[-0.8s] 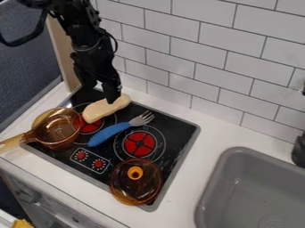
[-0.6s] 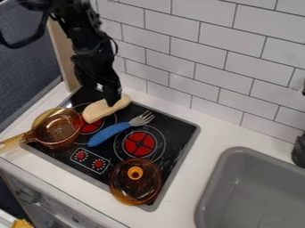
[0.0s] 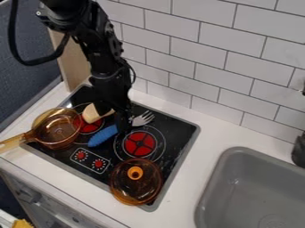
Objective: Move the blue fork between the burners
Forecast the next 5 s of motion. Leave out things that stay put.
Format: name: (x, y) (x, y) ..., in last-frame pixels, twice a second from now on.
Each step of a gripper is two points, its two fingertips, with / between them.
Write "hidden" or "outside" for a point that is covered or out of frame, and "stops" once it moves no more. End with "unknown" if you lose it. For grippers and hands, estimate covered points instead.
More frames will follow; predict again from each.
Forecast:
blue-handled fork: (121, 129) (121, 129) (122, 130) (130, 136) (135, 128) (129, 128) (124, 123) (129, 125) (129, 123) (118, 114) (108, 109)
beige toy bread loaf: (106, 108) (106, 108) (106, 108) (106, 108) (106, 108) (106, 108) (106, 108) (106, 107) (104, 104) (98, 95) (93, 89)
black robot gripper: (102, 115)/(123, 133) (102, 125)/(122, 142) (107, 131)/(120, 143) (118, 135)/(128, 145) (122, 129)/(137, 137) (118, 132)/(138, 133) (117, 136)/(136, 129) (125, 140)/(141, 132) (126, 139)/(141, 129) (114, 128)/(130, 118) (104, 121)/(119, 112)

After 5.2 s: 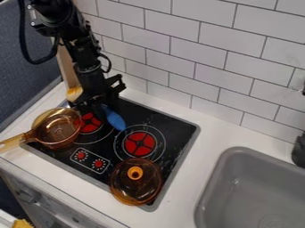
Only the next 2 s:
blue-handled fork: (105, 108) (103, 109) (106, 118) (108, 127) (110, 132)
black robot gripper: (101, 120)/(116, 111) (99, 121)/(115, 112) (102, 130)/(118, 122) (104, 140)/(121, 131) (106, 146)/(123, 137)

